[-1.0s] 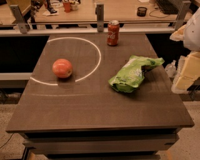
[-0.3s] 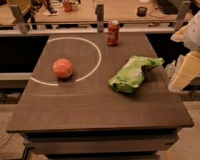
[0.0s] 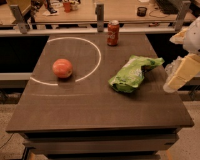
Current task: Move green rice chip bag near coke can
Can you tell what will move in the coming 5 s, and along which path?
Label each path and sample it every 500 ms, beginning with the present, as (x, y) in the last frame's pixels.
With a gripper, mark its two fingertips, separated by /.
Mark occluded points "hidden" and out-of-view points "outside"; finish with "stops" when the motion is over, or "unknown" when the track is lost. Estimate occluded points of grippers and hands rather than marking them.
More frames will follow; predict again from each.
green rice chip bag: (134, 73) (134, 73) (134, 73) (134, 73) (134, 73) (133, 73) (131, 73) (133, 68) (135, 63) (133, 56) (131, 49)
robot gripper: (165, 89)/(171, 40) (154, 94)/(161, 44) (141, 98)/(147, 48) (134, 100)/(139, 51) (130, 100)/(134, 55) (127, 97)/(131, 58) (126, 92)/(128, 62) (126, 83)/(130, 59) (126, 75)/(131, 56) (123, 66)/(129, 50) (121, 57)/(127, 43)

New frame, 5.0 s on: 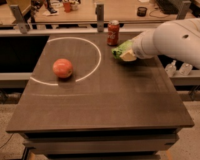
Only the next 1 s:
green rice chip bag: (131, 49) (127, 47) (122, 46)
robot gripper: (121, 57)/(127, 43) (116, 55)/(123, 42) (112, 52)/(119, 40)

